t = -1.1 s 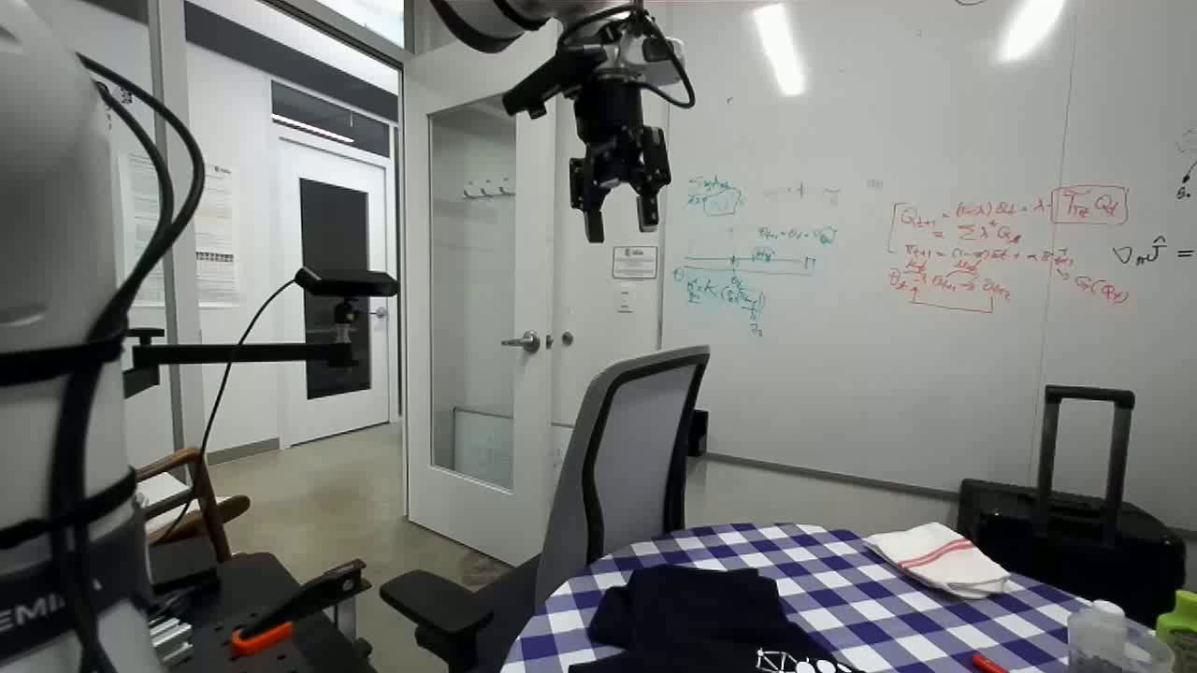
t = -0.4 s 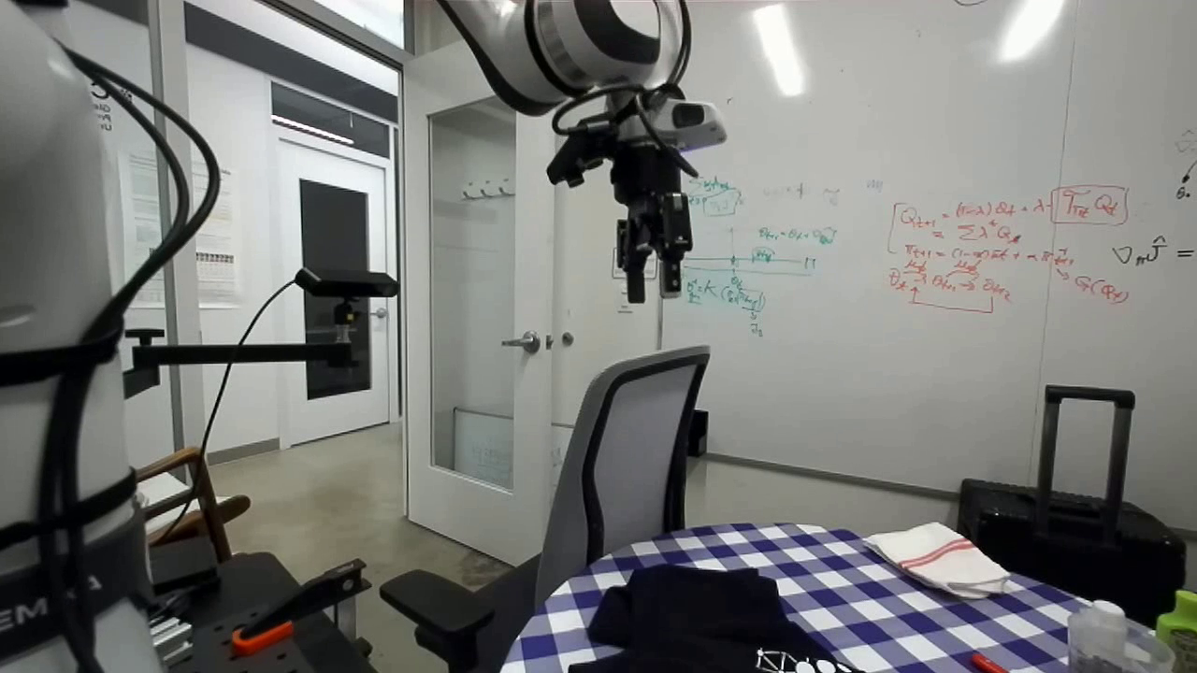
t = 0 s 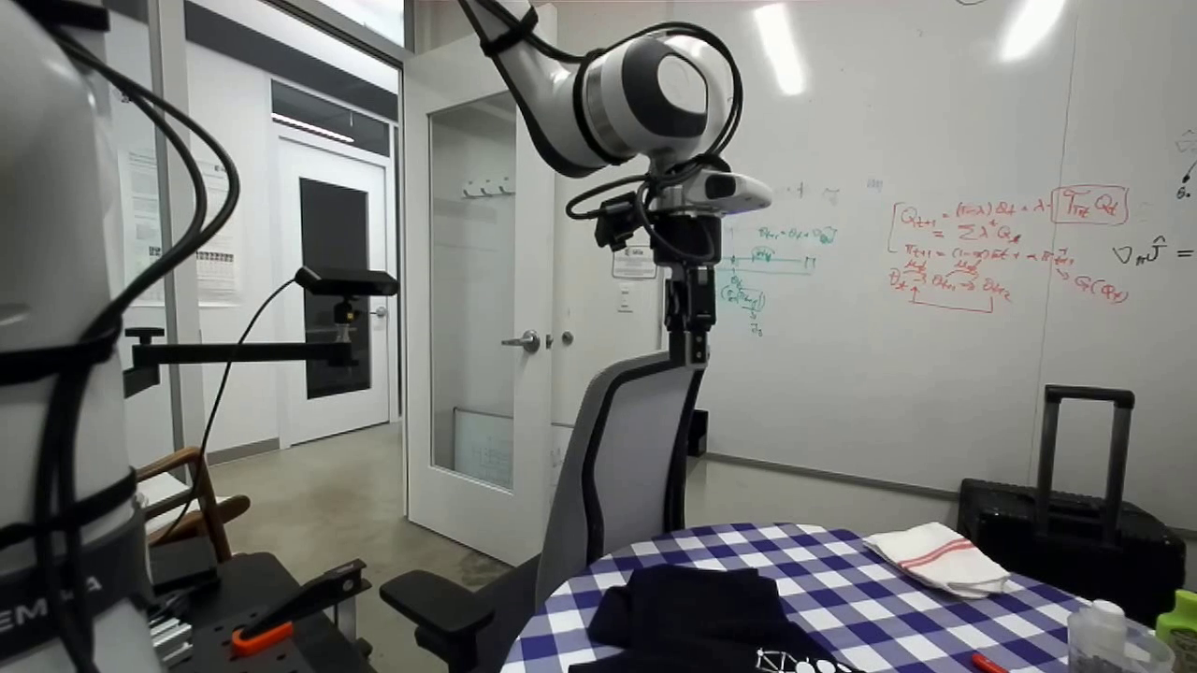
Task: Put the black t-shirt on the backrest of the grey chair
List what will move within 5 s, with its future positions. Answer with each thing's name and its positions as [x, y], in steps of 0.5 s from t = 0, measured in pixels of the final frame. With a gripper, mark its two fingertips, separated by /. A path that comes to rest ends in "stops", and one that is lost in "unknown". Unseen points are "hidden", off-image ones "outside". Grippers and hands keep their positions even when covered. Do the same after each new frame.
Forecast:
black t-shirt: [707, 634] [707, 634] [707, 634] [707, 634] [707, 634] [708, 634] [711, 634] [728, 620] [752, 580] [743, 523] [713, 459]
gripper: [698, 368]/[681, 364] [691, 369]/[679, 363] [668, 481]/[683, 468] [668, 585]/[708, 567] outside/[694, 653] outside outside [758, 595]/[763, 592] [803, 457]/[806, 454] [785, 341]/[787, 339] [730, 248]/[731, 245]

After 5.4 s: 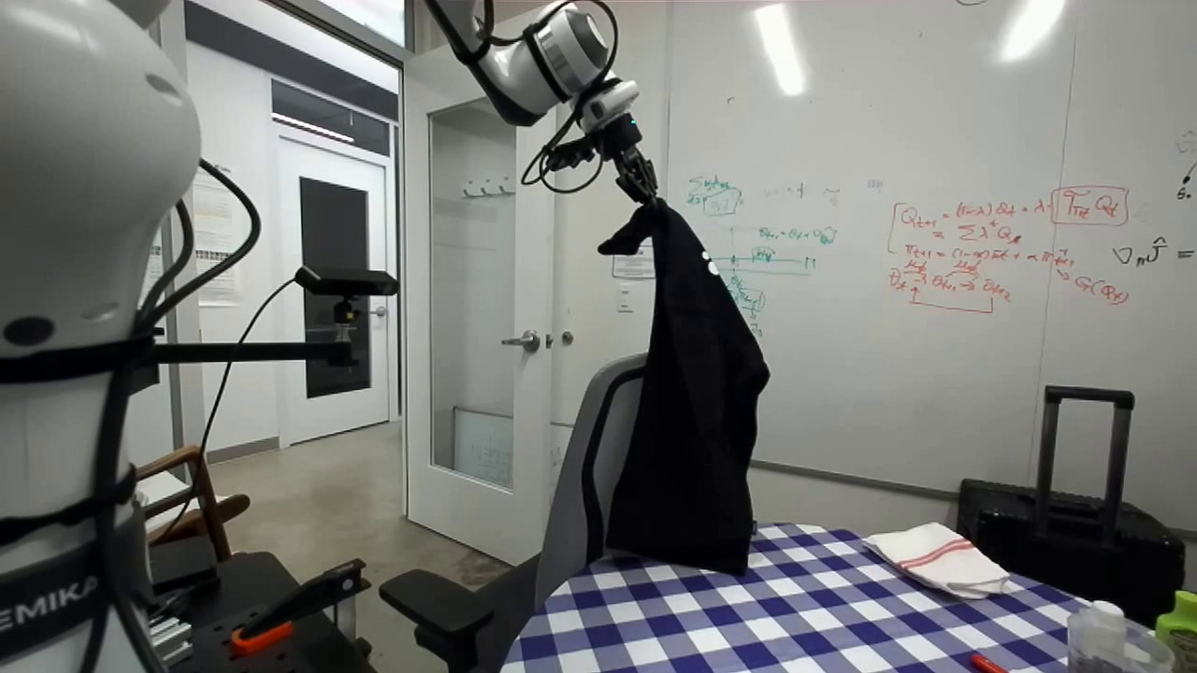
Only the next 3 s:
black t-shirt: [688, 408] [670, 414] [658, 431] [675, 445] stops
gripper: [662, 219]/[663, 217] [590, 267]/[591, 266] [549, 377]/[549, 377] [544, 378]/[538, 379] [587, 319]/[572, 324] [662, 294]/[636, 304] [723, 332]/[691, 338]

